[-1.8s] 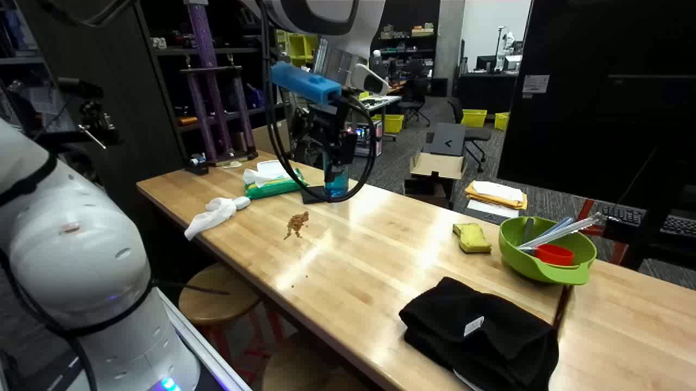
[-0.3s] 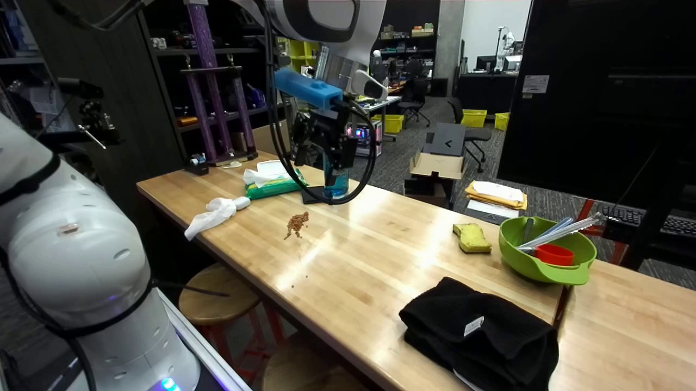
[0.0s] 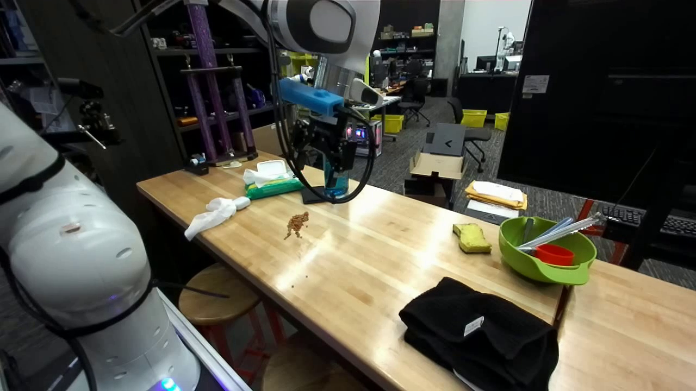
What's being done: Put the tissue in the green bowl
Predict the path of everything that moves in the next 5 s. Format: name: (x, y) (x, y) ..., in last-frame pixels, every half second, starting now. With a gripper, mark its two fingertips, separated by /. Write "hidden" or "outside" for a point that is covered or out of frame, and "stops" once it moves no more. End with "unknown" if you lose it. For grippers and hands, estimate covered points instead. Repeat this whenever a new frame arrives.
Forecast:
gripper: (330, 187)/(301, 171) (320, 188)/(290, 177) (303, 186)/(274, 178) (291, 183)/(263, 178) (278, 184)/(251, 179) (265, 187)/(240, 182) (260, 188)/(236, 184) (247, 191)/(222, 186) (238, 195)/(214, 190) (235, 201)/(211, 196) (226, 206)/(216, 204)

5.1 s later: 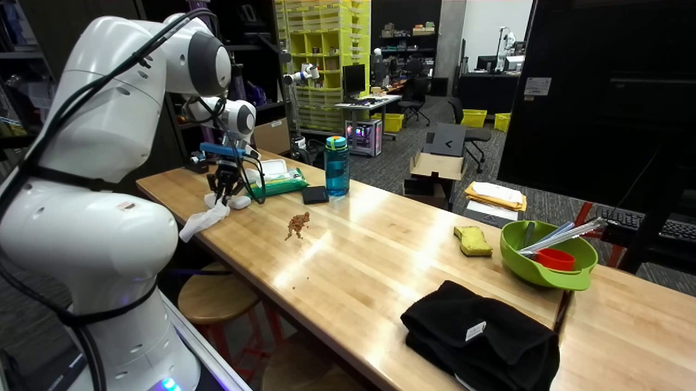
white tissue: (208, 216) (210, 206) (219, 201) (228, 197) (240, 197) (253, 199) (270, 201) (293, 203) (315, 201) (340, 196) (368, 184)
gripper: (224, 205)/(217, 204) (223, 194)/(223, 194) (228, 184)/(228, 184) (240, 176)/(240, 176) (249, 175)/(249, 175) (262, 175)/(262, 175) (280, 177)/(280, 177) (302, 177)/(301, 177) (324, 174)/(324, 174) (348, 168)/(348, 168) (377, 153)/(377, 153)

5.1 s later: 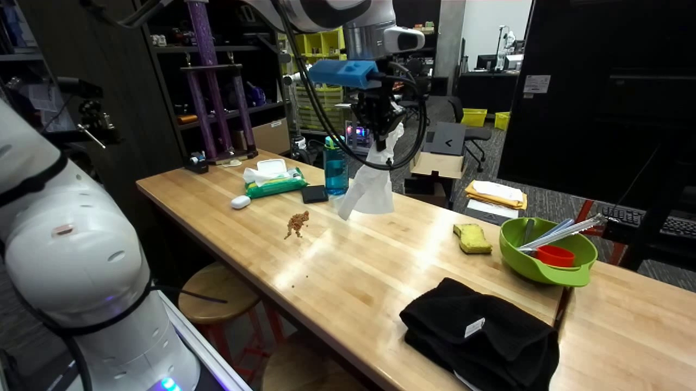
white tissue: (372, 182) (398, 173) (416, 171) (433, 169) (435, 169) (437, 171) (454, 171) (486, 170) (518, 169) (544, 173) (544, 183)
gripper: (381, 151)/(381, 151) (409, 143)/(409, 142) (427, 138)/(427, 138) (446, 135)/(446, 135) (450, 135)/(450, 135) (450, 135)/(450, 135) (462, 142)/(462, 142) (494, 139)/(494, 139) (533, 133)/(533, 133) (561, 135)/(560, 135) (559, 149)/(559, 148)

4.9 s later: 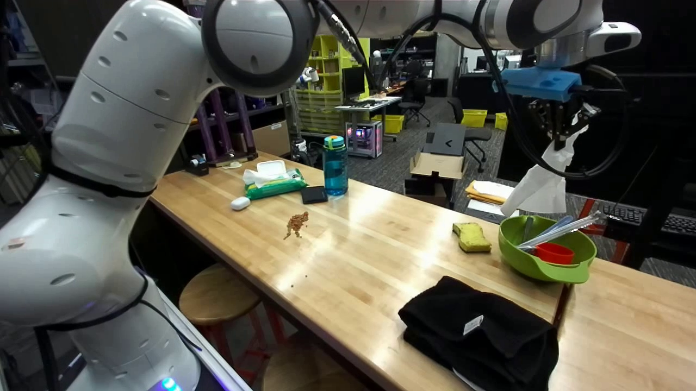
white tissue: (544, 181) (546, 196) (546, 210) (548, 219) (548, 227) (546, 234) (542, 239) (538, 242) (541, 245) (547, 238) (548, 236)
gripper: (559, 147)/(559, 147) (565, 160)/(564, 160) (565, 177)/(565, 176) (563, 194)/(563, 194) (559, 211)/(558, 211) (560, 224)/(559, 224) (551, 227)/(550, 226) (547, 237)/(547, 237) (558, 246)/(550, 239) (571, 235)/(544, 217) (575, 202)/(540, 182)

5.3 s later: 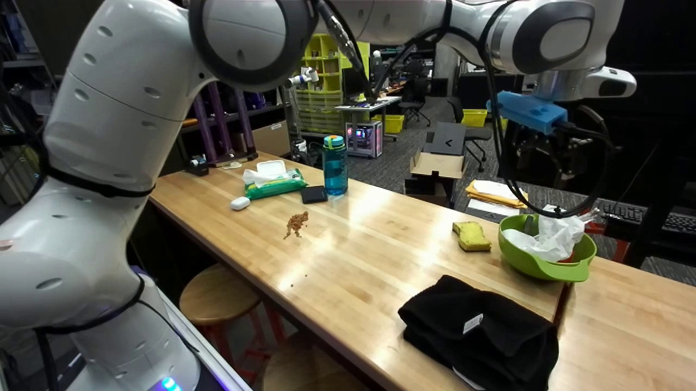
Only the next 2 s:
gripper: (559, 188)/(525, 169) (507, 175)/(475, 159) (460, 179)/(430, 164) (408, 176)/(380, 163) (344, 179)/(323, 168)

